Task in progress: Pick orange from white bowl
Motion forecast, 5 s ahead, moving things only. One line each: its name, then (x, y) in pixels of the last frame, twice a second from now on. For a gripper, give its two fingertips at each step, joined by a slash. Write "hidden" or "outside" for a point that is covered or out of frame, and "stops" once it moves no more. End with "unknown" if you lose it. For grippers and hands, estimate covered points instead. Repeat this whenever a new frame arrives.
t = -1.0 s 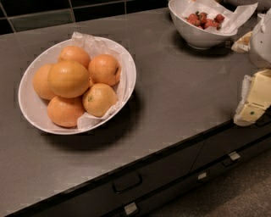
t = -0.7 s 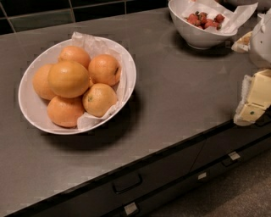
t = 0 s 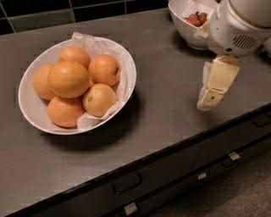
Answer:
robot gripper: (202, 108)/(196, 36) (186, 105)/(176, 31) (169, 101)/(156, 27) (149, 98)/(132, 23) (124, 95)/(101, 20) (119, 96)/(96, 22) (105, 100)/(85, 30) (96, 103)/(79, 35) (88, 105)/(74, 40) (82, 108)/(70, 46) (79, 109)/(69, 50)

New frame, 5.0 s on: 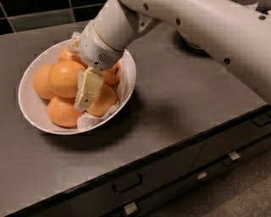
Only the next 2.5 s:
robot gripper: (79, 109)/(69, 50) (70, 106)/(67, 53) (65, 103)/(65, 57) (62, 100)/(65, 60) (62, 100)/(65, 60) (65, 100)/(67, 59)

